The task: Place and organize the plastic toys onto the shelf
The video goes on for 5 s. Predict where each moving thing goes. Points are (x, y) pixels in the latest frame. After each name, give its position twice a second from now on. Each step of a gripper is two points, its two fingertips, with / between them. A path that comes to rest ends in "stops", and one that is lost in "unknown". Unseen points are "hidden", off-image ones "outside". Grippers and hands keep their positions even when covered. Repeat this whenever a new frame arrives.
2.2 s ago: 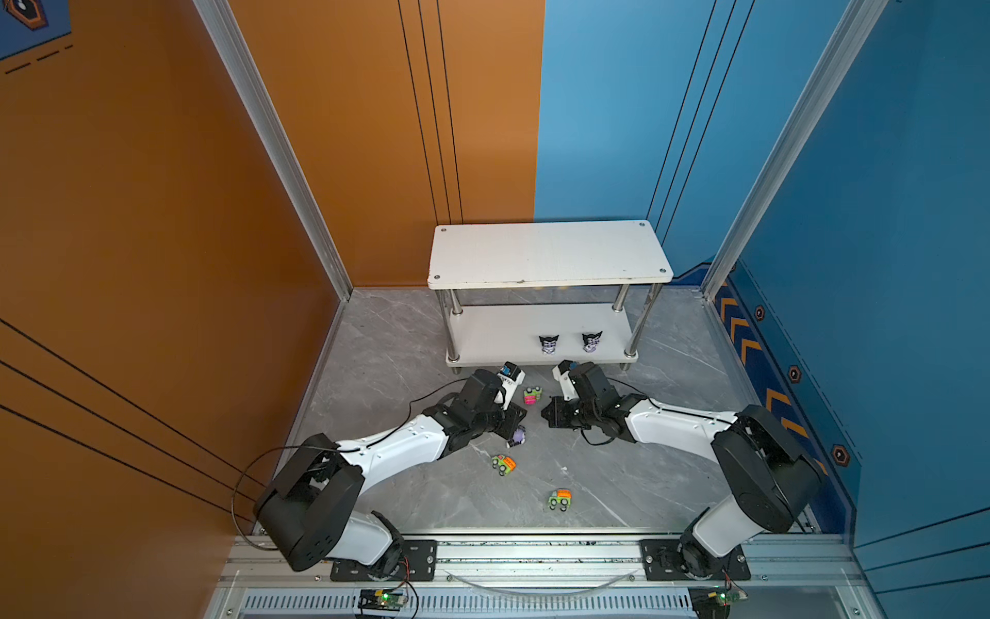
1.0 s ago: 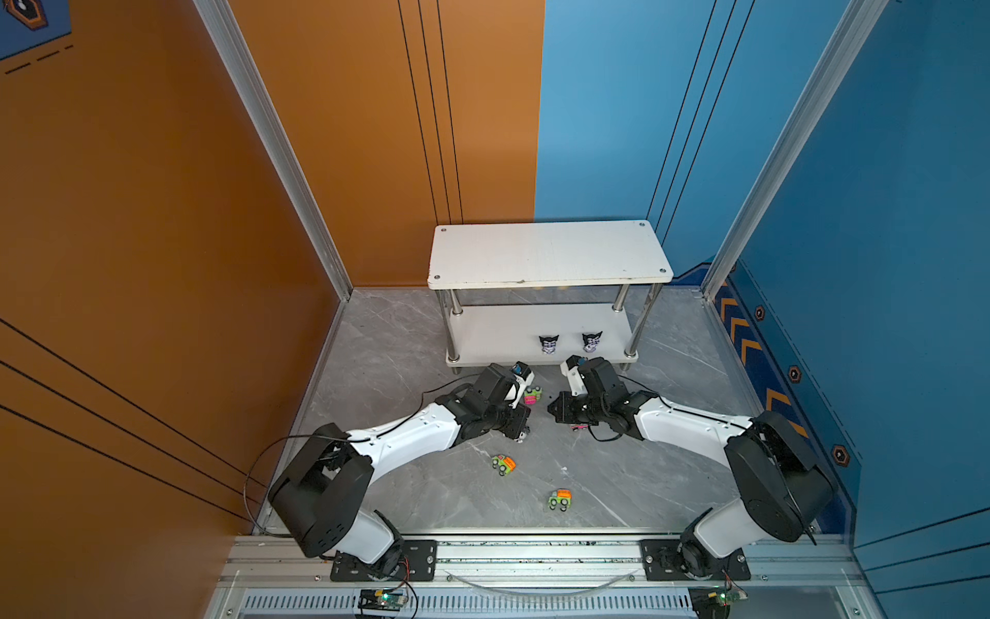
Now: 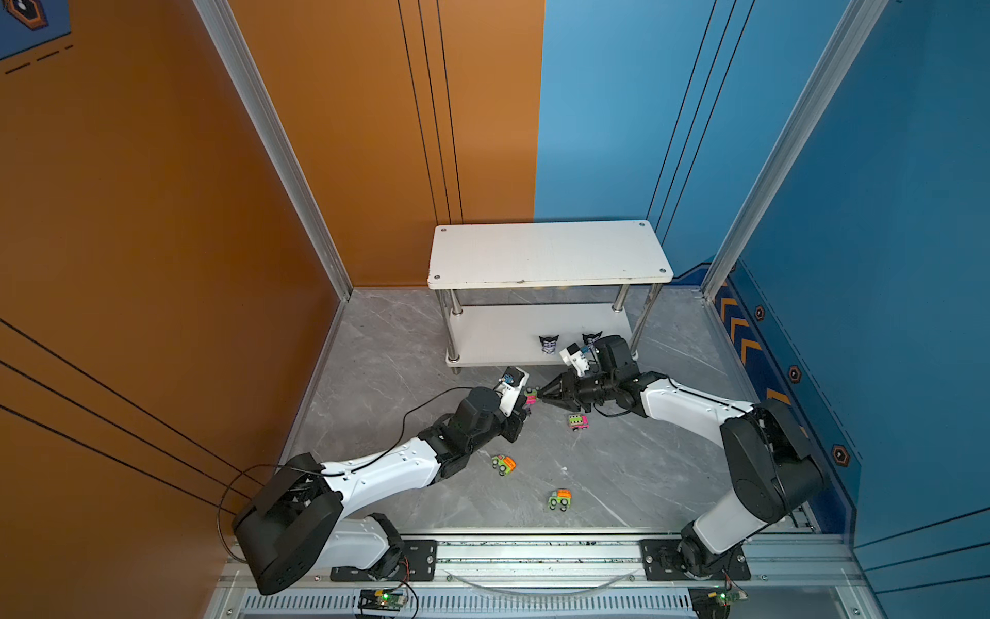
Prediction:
robot's left gripper: (526, 399)/(527, 400) (528, 398)/(529, 399) (527, 401)/(528, 402) (531, 396)/(532, 397) (530, 391)/(531, 391) (524, 381)/(535, 388) (467, 361)/(505, 374) (446, 372)/(486, 380) stops
robot's right gripper: (538, 395)/(542, 400) (523, 403)/(529, 408) (532, 406)/(545, 411) (529, 419)/(545, 415) (521, 411)/(533, 406) (524, 404)/(535, 400) (513, 386)/(524, 382) (486, 358)/(498, 357) stops

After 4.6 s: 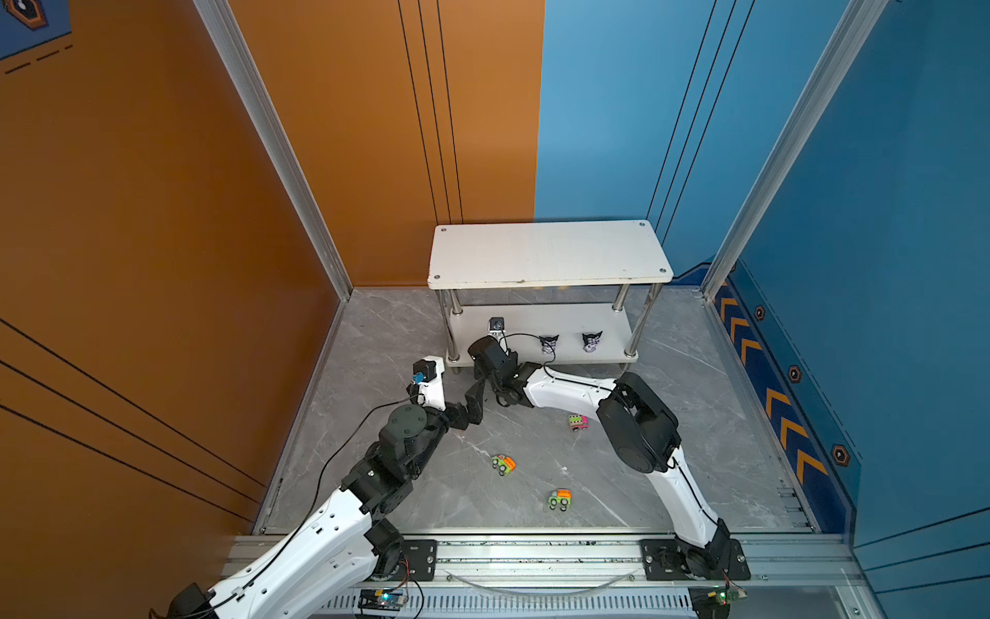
robot's left gripper: (443, 372)/(483, 379) (443, 372)/(482, 379) (443, 373)/(482, 379) (444, 373)/(483, 379) (428, 371)/(468, 374) (476, 378)/(480, 379) (496, 360)/(497, 360) (497, 355)/(497, 355) stops
robot's right gripper: (483, 352)/(496, 352) (486, 351)/(498, 351) (488, 350)/(501, 350) (490, 356)/(510, 355) (527, 378)/(547, 377) (567, 391)/(567, 391) (576, 397)/(576, 397) (583, 400)/(584, 400) stops

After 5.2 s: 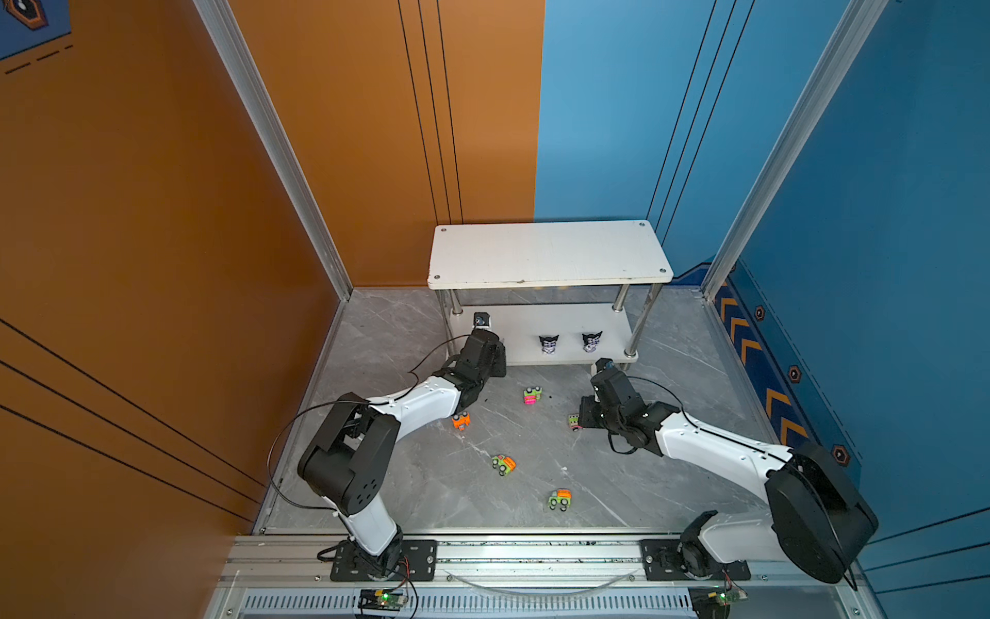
robot's left gripper: (493, 348)/(493, 349) (489, 339)/(489, 339) (486, 340)/(487, 340) (487, 335)/(487, 335) (487, 343)/(487, 343) (485, 344)/(485, 344) (488, 341)/(488, 341) (497, 324)/(498, 324) (480, 337)/(485, 337) (439, 364)/(444, 363) (427, 376)/(432, 375)
robot's right gripper: (583, 407)/(584, 407) (584, 407)/(584, 407) (584, 407)/(584, 407) (583, 409)/(583, 409) (583, 409)/(583, 409) (584, 411)/(584, 411) (582, 412)/(582, 412) (571, 410)/(574, 410) (534, 394)/(551, 388) (482, 371)/(498, 361) (477, 352)/(491, 344)

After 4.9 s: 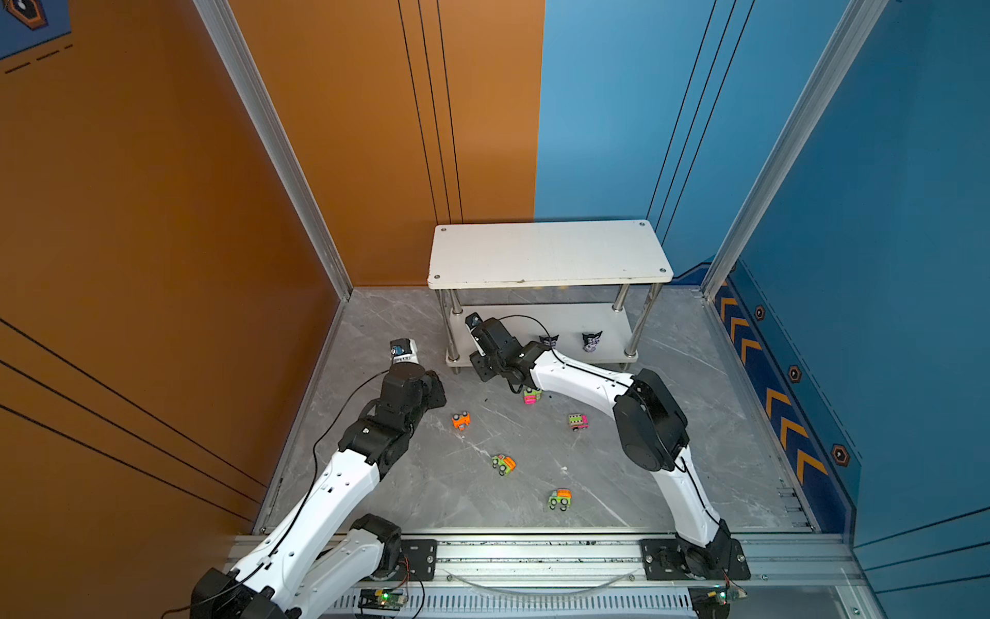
robot's left gripper: (427, 374)/(432, 373) (428, 377)/(433, 376) (428, 378)/(433, 377) (429, 379)/(434, 378) (429, 380)/(434, 379) (430, 384)/(437, 382) (435, 384)/(444, 382) (468, 382)/(469, 382) (493, 366)/(493, 366) (499, 355)/(499, 355) (491, 354)/(492, 353)
robot's right gripper: (476, 359)/(490, 350) (481, 343)/(495, 335) (484, 340)/(494, 335) (481, 336)/(488, 333) (486, 335)/(491, 334) (490, 338)/(494, 339) (484, 328)/(495, 329) (495, 331)/(495, 331) stops

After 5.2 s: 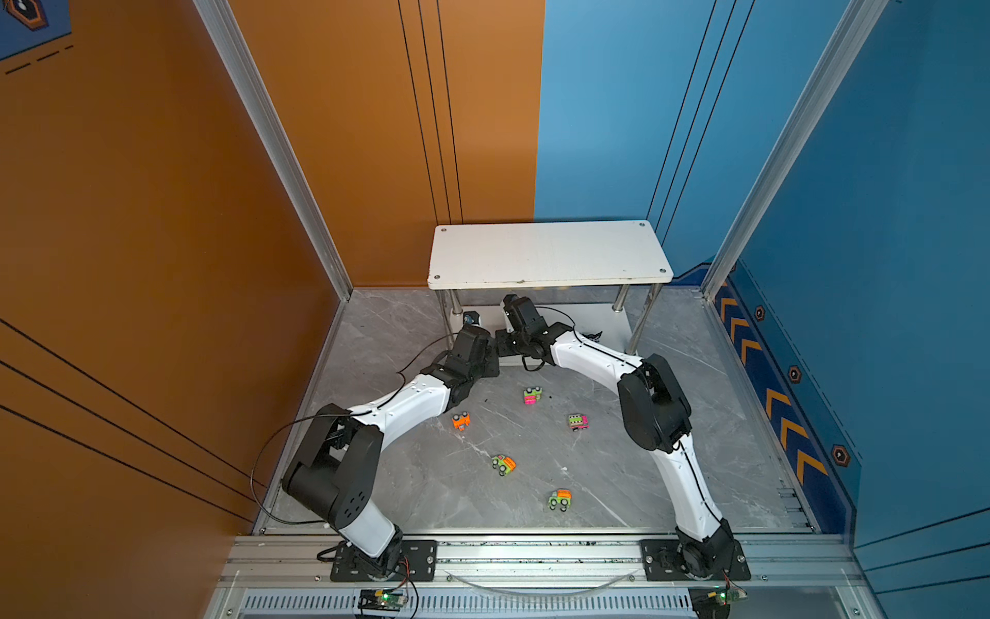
robot's left gripper: (486, 352)/(487, 352) (480, 341)/(480, 341) (476, 347)/(477, 347) (471, 349)/(471, 349) (463, 352)/(482, 351) (469, 347)/(494, 345) (469, 352)/(496, 350) (478, 349)/(495, 348) (480, 349)/(496, 348) (484, 347)/(500, 344) (493, 347)/(509, 345)
robot's right gripper: (499, 341)/(499, 341) (495, 343)/(495, 343) (492, 353)/(493, 353) (489, 358)/(489, 358) (503, 354)/(504, 354) (522, 365)/(522, 365) (526, 369)/(527, 369) (526, 369)/(527, 369) (532, 366)/(532, 366) stops

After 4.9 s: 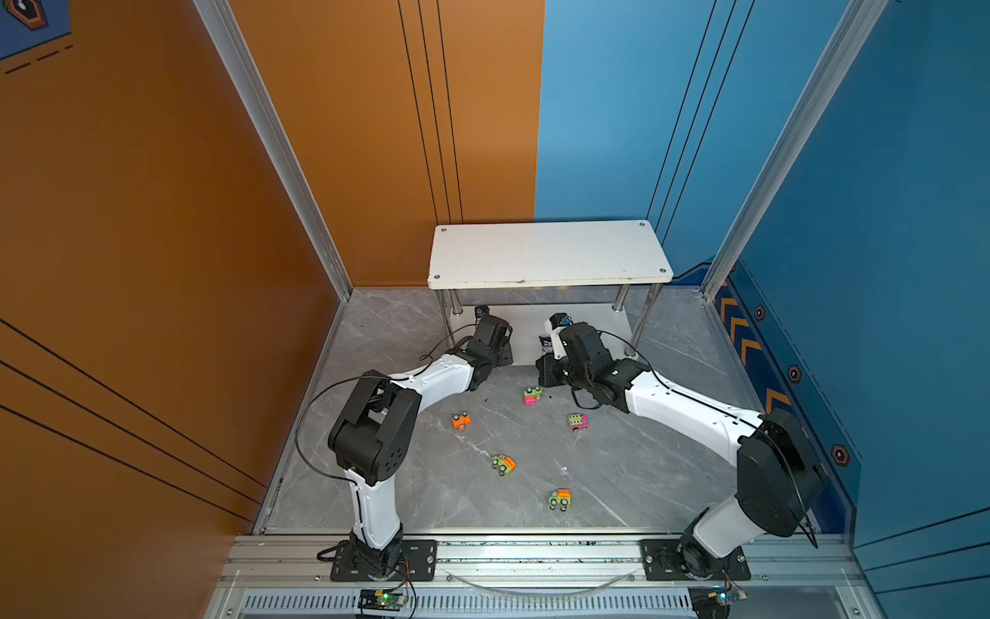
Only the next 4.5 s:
robot's left gripper: (491, 348)/(507, 346) (497, 348)/(513, 345) (496, 349)/(513, 347) (491, 348)/(516, 343) (481, 330)/(518, 324) (458, 366)/(484, 364) (437, 400)/(456, 397) (426, 406)/(445, 401) stops
robot's right gripper: (537, 364)/(537, 364) (541, 365)/(542, 365) (545, 367)/(545, 366) (545, 366)/(545, 366) (548, 365)/(549, 365) (537, 413)/(538, 413) (511, 469)/(511, 469) (496, 465)/(496, 465) (493, 471)/(493, 470) (501, 477)/(502, 477)

